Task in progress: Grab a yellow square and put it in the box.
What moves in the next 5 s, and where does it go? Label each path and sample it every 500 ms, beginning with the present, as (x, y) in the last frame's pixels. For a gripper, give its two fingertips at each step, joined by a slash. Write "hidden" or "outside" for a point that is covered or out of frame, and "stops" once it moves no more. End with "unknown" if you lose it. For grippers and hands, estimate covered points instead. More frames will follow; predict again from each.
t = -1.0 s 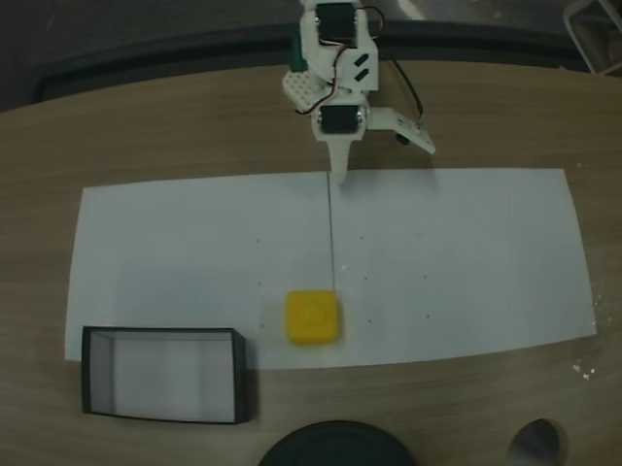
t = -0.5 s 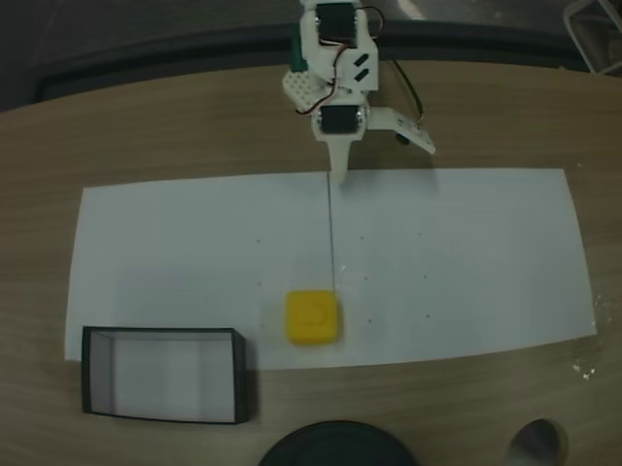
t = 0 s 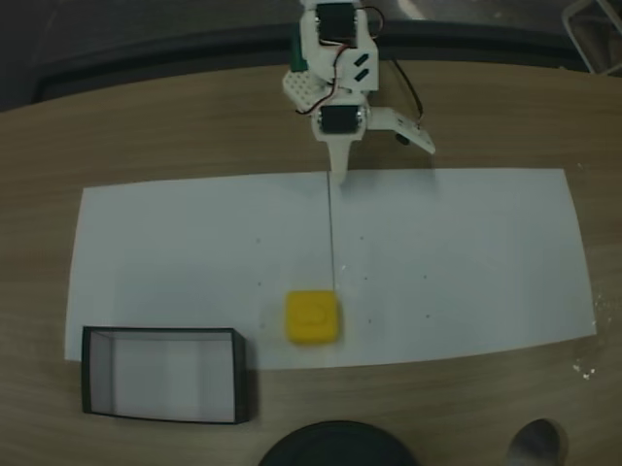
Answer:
yellow cube: (312, 317) (312, 317) (312, 317) (305, 319) (298, 321) (255, 335) (187, 358) (152, 370) (139, 374) (126, 379) (123, 380)
white robot gripper: (339, 183)/(338, 179) (355, 200)/(350, 183) (370, 217)/(363, 188) (335, 270)/(335, 232) (300, 324)/(307, 275) (243, 356)/(260, 307) (171, 374)/(200, 331) (185, 322)/(211, 289) (256, 222)/(270, 203) (327, 123)/(329, 117) (343, 133)/(343, 129)

